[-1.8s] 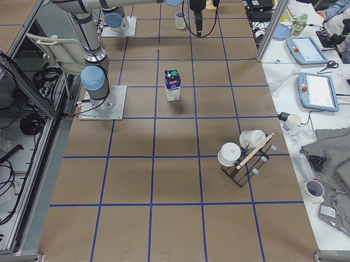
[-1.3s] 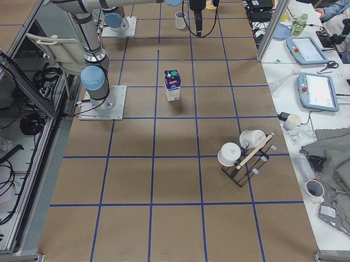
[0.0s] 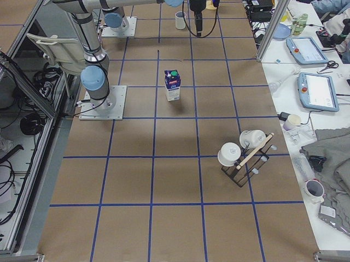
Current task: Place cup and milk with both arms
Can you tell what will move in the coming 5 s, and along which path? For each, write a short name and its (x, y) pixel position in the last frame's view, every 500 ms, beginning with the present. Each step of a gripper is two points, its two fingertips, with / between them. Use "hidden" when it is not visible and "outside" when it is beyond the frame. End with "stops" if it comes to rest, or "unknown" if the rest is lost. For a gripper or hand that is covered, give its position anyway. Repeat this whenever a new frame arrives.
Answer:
robot's left gripper: outside outside outside outside outside (178, 3)/(183, 8) (177, 9)/(182, 14) (178, 13)/(182, 18) (179, 17)/(180, 17) (188, 12)/(188, 12) (194, 19)/(194, 19)
robot's right gripper: (198, 26)/(199, 36) (198, 26)/(199, 36) (198, 26)/(199, 37) (198, 27)/(199, 37) (198, 27)/(199, 37) (198, 27)/(199, 37) (197, 29)/(198, 39) (195, 30)/(196, 41) (192, 33)/(193, 44) (187, 44)/(190, 54) (179, 58)/(185, 69)

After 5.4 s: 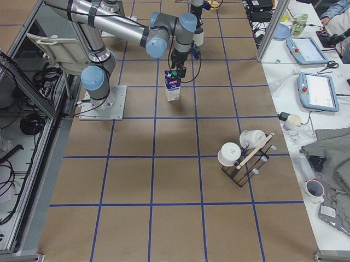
blue and white milk carton: (172, 86) (172, 86) (179, 81) (187, 77) (193, 71) (196, 62) (199, 55) (200, 57) stops
white cup: (198, 37) (197, 48) (196, 50) stops
robot's left gripper: (194, 33)/(194, 33) (193, 45)/(193, 45) (191, 49)/(192, 50) (194, 37)/(200, 42) (198, 13)/(204, 19) outside/(201, 2) outside outside outside outside outside
robot's right gripper: (173, 69)/(178, 80) (173, 74)/(177, 84) (175, 77)/(177, 81) (182, 72)/(183, 77) (198, 60)/(199, 64) (202, 50)/(202, 54) (200, 47)/(200, 51) (200, 46)/(200, 54) (201, 39)/(202, 50) (193, 27)/(194, 37) (189, 27)/(190, 37)

